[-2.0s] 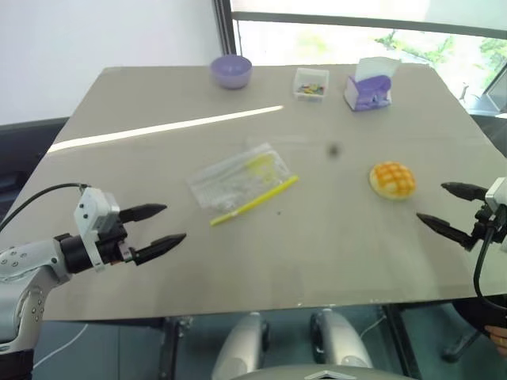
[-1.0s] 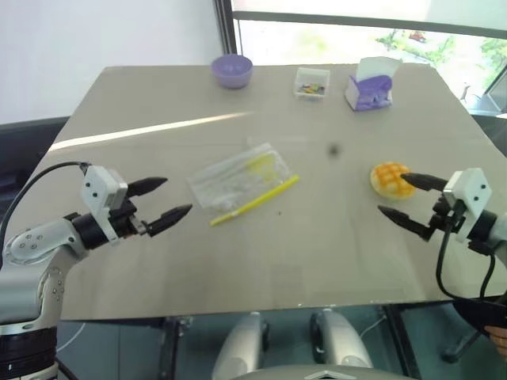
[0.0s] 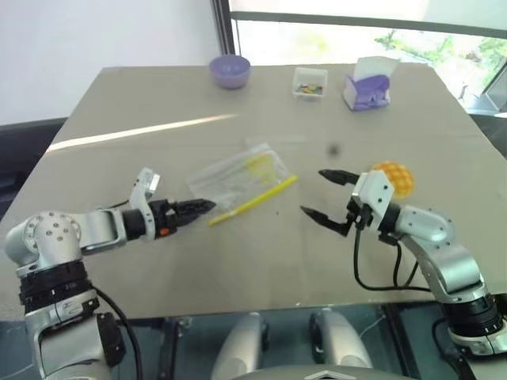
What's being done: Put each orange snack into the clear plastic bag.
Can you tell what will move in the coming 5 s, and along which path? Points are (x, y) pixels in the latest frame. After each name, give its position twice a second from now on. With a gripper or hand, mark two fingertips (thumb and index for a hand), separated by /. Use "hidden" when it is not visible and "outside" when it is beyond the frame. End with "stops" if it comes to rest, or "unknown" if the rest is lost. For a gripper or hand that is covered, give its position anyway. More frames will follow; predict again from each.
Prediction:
clear plastic bag with yellow zipper: (242, 181) (249, 180) (263, 175) (270, 160) (273, 150) (268, 147) (265, 147) (269, 145) (267, 146) (264, 150) (262, 154)
left gripper: (208, 202)/(215, 204) (224, 181)/(210, 206) (241, 190)/(235, 198) (250, 167)/(246, 172) (251, 153)/(248, 157) (248, 146)/(246, 151) (240, 146)/(239, 150) (217, 148)/(221, 150) (218, 150)/(235, 163) (229, 155)/(247, 173) (241, 158)/(258, 179)
right gripper: (318, 172)/(300, 207) (322, 173)/(302, 207) (328, 171)/(306, 207) (325, 172)/(307, 203) (311, 156)/(294, 187) (298, 140)/(287, 166) (293, 154)/(293, 160) (294, 140)/(295, 145) (290, 139)/(290, 144) (285, 144)/(286, 149) (281, 146)/(282, 152)

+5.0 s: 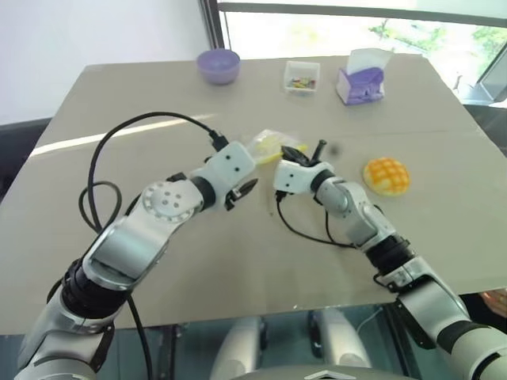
clear plastic bag with yellow zipper: (262, 154) (263, 155) (264, 156) (263, 158) (265, 153) (268, 159) (268, 160) (269, 160) (253, 163) (247, 167) (256, 182)
left gripper: (241, 158)/(258, 179) (243, 161)/(258, 182) (247, 165)/(257, 185) (257, 171)/(259, 173) (242, 165)/(243, 168) (243, 166)/(243, 169) (243, 166)/(243, 169) (244, 166)/(244, 169) (250, 170)/(251, 173) (248, 188)/(248, 191) (247, 199)/(247, 203)
right gripper: (281, 146)/(282, 152) (282, 149)/(283, 154) (283, 150)/(284, 155) (283, 149)/(284, 154) (298, 150)/(290, 161) (271, 154)/(269, 158) (264, 161)/(262, 165) (261, 165)/(260, 168) (265, 167)/(264, 170) (262, 173)/(259, 177) (252, 182)/(250, 185)
human hand: (482, 294)/(486, 303) (482, 294)/(486, 303) (482, 294)/(486, 303) (482, 294)/(485, 304) (472, 295)/(478, 306) (471, 290)/(473, 299) stops

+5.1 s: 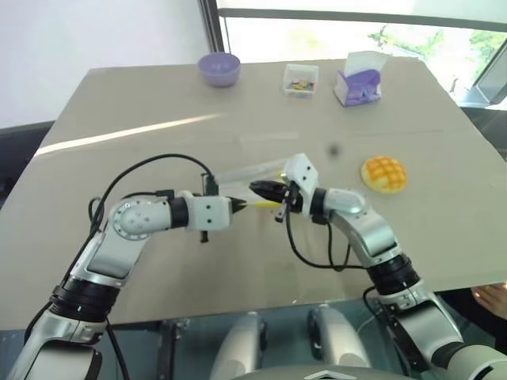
clear plastic bag with yellow zipper: (258, 184) (267, 174) (268, 171) (269, 171) (269, 171) (265, 170) (257, 169) (252, 167) (267, 168) (279, 171) (280, 172)
left gripper: (246, 202)/(246, 205) (247, 189)/(247, 192) (247, 181)/(247, 184) (247, 180)/(247, 184) (246, 181)/(246, 185) (247, 183)/(247, 186) (250, 183)/(250, 187) (252, 183)/(252, 186) (251, 180)/(251, 183) stops
right gripper: (250, 184)/(249, 187) (271, 171)/(266, 181) (275, 157)/(266, 177) (273, 160)/(266, 180) (272, 161)/(266, 182) (271, 163)/(266, 184) (267, 161)/(263, 183) (271, 160)/(269, 182) (289, 160)/(288, 172) (304, 161)/(301, 169) (313, 164)/(304, 180)
human hand: (473, 289)/(475, 296) (478, 290)/(483, 299) (479, 289)/(485, 299) (479, 289)/(485, 298) (479, 289)/(485, 298) (479, 289)/(484, 298) (478, 289)/(483, 298) (478, 289)/(482, 298) (477, 289)/(482, 298) (478, 290)/(482, 299) (481, 290)/(487, 301)

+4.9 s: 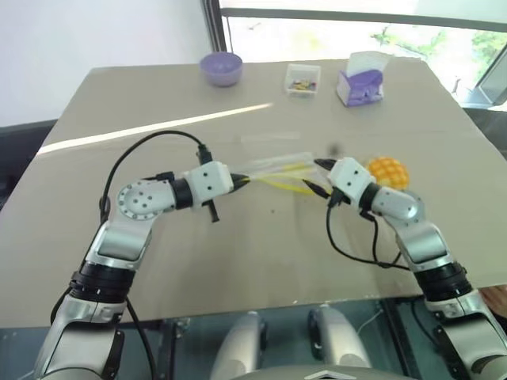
clear plastic bag with yellow zipper: (280, 173) (282, 170) (282, 172) (281, 172) (281, 167) (280, 163) (283, 159) (286, 155) (287, 155) stops
round orange bun: (386, 175) (384, 174) (385, 175) (386, 175) (385, 175) (384, 175) (386, 175) (390, 175) (372, 172) (339, 168) (307, 163)
left gripper: (250, 177)/(250, 180) (251, 174)/(252, 177) (258, 180)/(258, 183) (264, 184)/(265, 187) (264, 179)/(264, 182) (263, 174)/(264, 178) (263, 167)/(264, 170) (262, 162)/(263, 165) (263, 161)/(264, 164) (265, 162)/(266, 165) (267, 163)/(268, 166)
right gripper: (314, 161)/(303, 180) (311, 178)/(311, 182) (289, 181)/(287, 184) (282, 181)/(280, 186) (296, 169)/(289, 183) (311, 156)/(298, 180) (337, 159)/(325, 183) (377, 167)/(368, 186) (369, 168)/(361, 184) (342, 166)/(335, 179) (314, 164)/(308, 174)
human hand: (480, 291)/(486, 301) (486, 288)/(491, 301) (480, 289)/(484, 299) (477, 290)/(481, 299) (476, 290)/(482, 300) (475, 289)/(483, 301) (481, 291)/(488, 303) (489, 294)/(495, 306) (490, 294)/(496, 306) (488, 292)/(494, 304) (486, 291)/(492, 303)

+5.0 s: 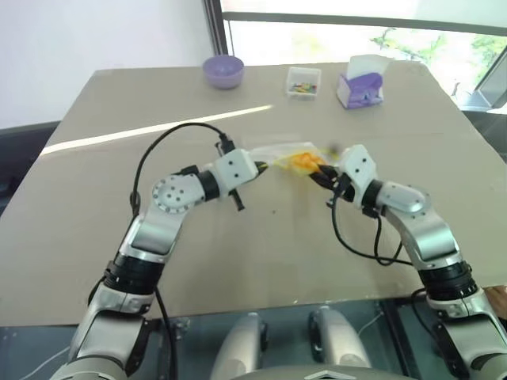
clear plastic bag with yellow zipper: (288, 158) (284, 165) (280, 171) (286, 167) (287, 166) (287, 164) (289, 153) (290, 142) (301, 106) (304, 111) (308, 109)
round orange bun: (307, 163) (295, 166) (284, 169) (285, 171) (284, 170) (285, 167) (290, 156) (294, 144) (306, 111) (320, 125) (326, 116)
left gripper: (267, 163)/(268, 166) (269, 169)/(270, 172) (270, 172)/(270, 175) (263, 163)/(264, 165) (261, 161)/(262, 164) (260, 158)/(261, 161) (259, 145)/(260, 148) (258, 131)/(259, 135) (267, 89)/(269, 92) (273, 81)/(275, 85) (276, 90)/(278, 93)
right gripper: (314, 164)/(308, 174) (305, 162)/(297, 176) (297, 159)/(287, 177) (316, 161)/(310, 171) (336, 156)/(321, 189) (330, 149)/(319, 181) (334, 136)/(328, 154) (337, 122)/(337, 126) (356, 88)/(356, 93) (360, 85)/(359, 89) (368, 91)/(366, 95)
human hand: (486, 291)/(492, 303) (481, 291)/(488, 303) (475, 291)/(484, 302) (491, 289)/(497, 301) outside outside outside outside outside outside outside

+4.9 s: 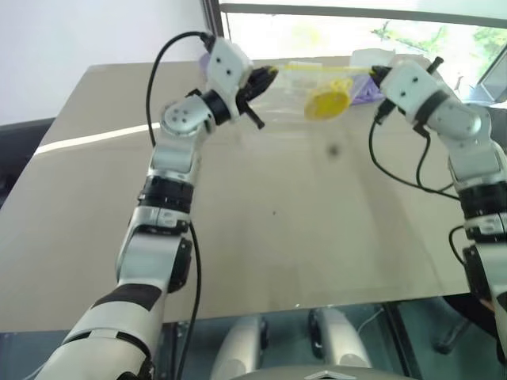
clear plastic bag with yellow zipper: (309, 95) (302, 167) (293, 171) stops
round orange bun: (327, 104) (319, 164) (314, 169) (311, 170) stops
left gripper: (276, 68)/(278, 71) (279, 178)/(280, 181) (276, 180)/(276, 184) (273, 180)/(273, 184) (274, 180)/(274, 184) (274, 180)/(274, 184) (274, 180)/(274, 184) (276, 182)/(276, 186) (275, 183)/(275, 187) (273, 183)/(273, 187) (271, 180)/(271, 184)
right gripper: (372, 68)/(370, 73) (353, 181)/(352, 185) (318, 170)/(309, 192) (274, 169)/(271, 188) (275, 173)/(272, 187) (275, 177)/(274, 185) (276, 180)/(275, 184) (287, 183)/(287, 188) (305, 184)/(305, 189) (321, 187)/(321, 191) (330, 188)/(330, 192)

